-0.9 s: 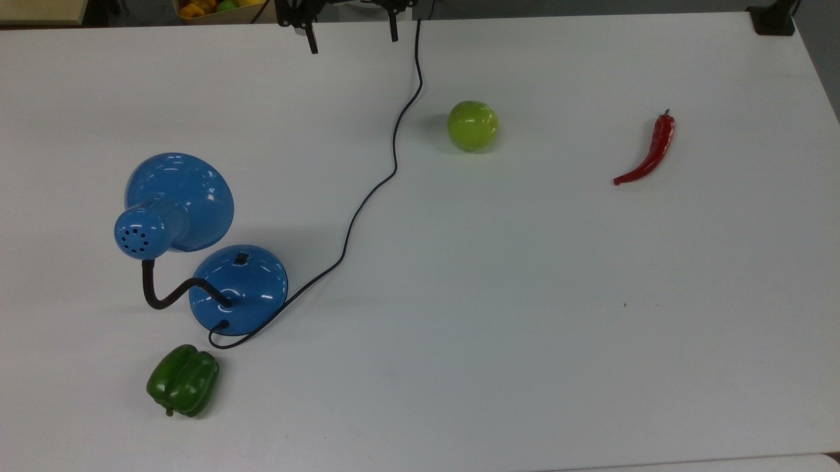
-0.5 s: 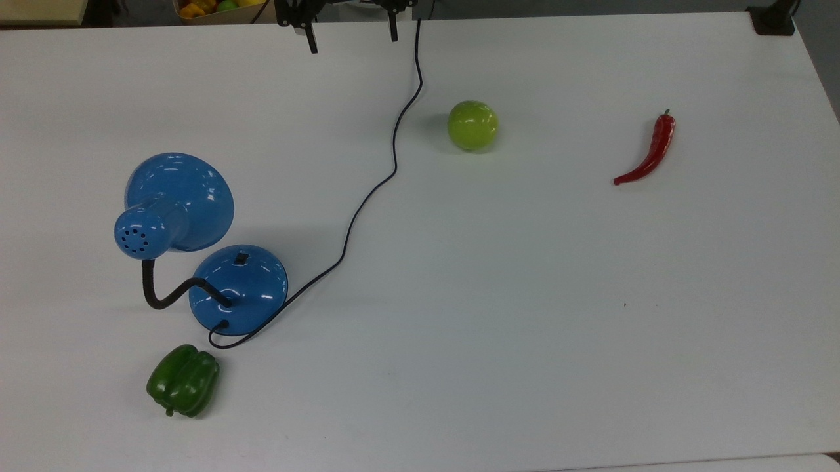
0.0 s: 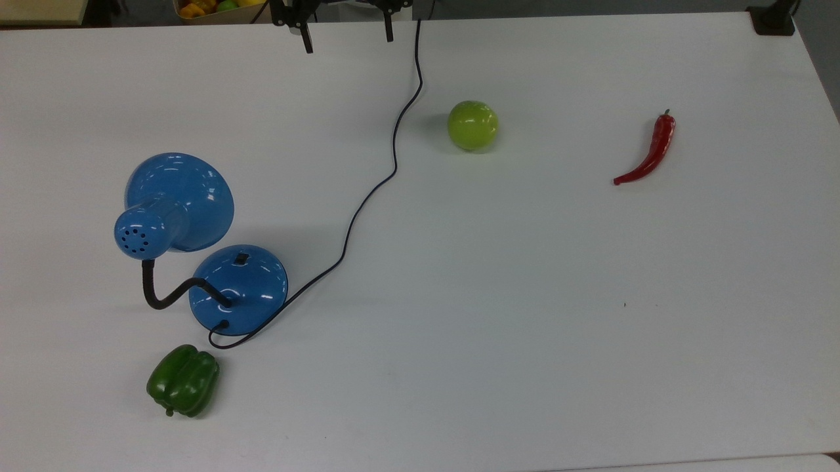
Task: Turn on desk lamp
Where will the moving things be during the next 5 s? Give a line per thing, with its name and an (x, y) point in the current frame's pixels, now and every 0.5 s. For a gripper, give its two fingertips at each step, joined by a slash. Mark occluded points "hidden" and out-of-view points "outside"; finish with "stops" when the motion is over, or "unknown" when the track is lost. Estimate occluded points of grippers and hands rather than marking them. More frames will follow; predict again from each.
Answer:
gripper: (311, 46)/(381, 35) (313, 47)/(377, 38) (331, 52)/(359, 47) (344, 50)/(345, 50) (337, 56)/(337, 56) (286, 64)/(287, 64) (258, 98)/(259, 98) (239, 155)/(240, 155) (233, 206)/(233, 206) (229, 241)/(230, 241) (232, 252)/(233, 252)

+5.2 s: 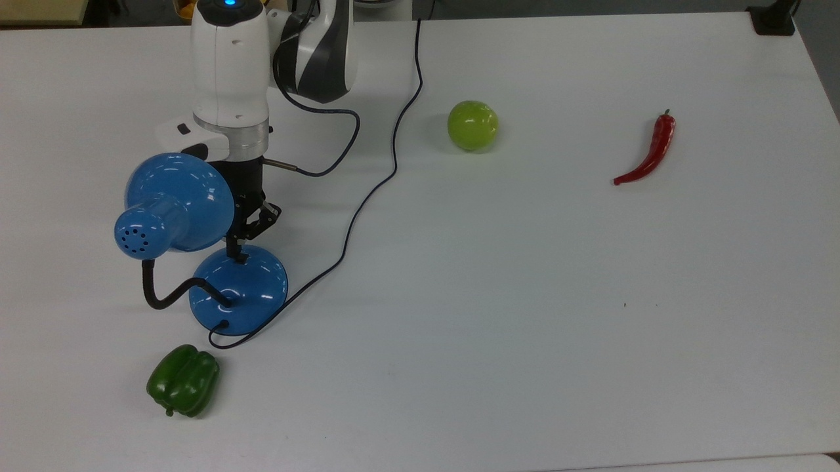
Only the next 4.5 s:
gripper: (233, 257)/(234, 257) (233, 262)/(234, 262) (233, 263)/(234, 263) (232, 268)/(232, 268) (231, 266)/(232, 266) (241, 210)/(242, 210) (228, 114)/(269, 117) (235, 31)/(300, 38) (299, 17)/(369, 18) (311, 30)/(381, 24)

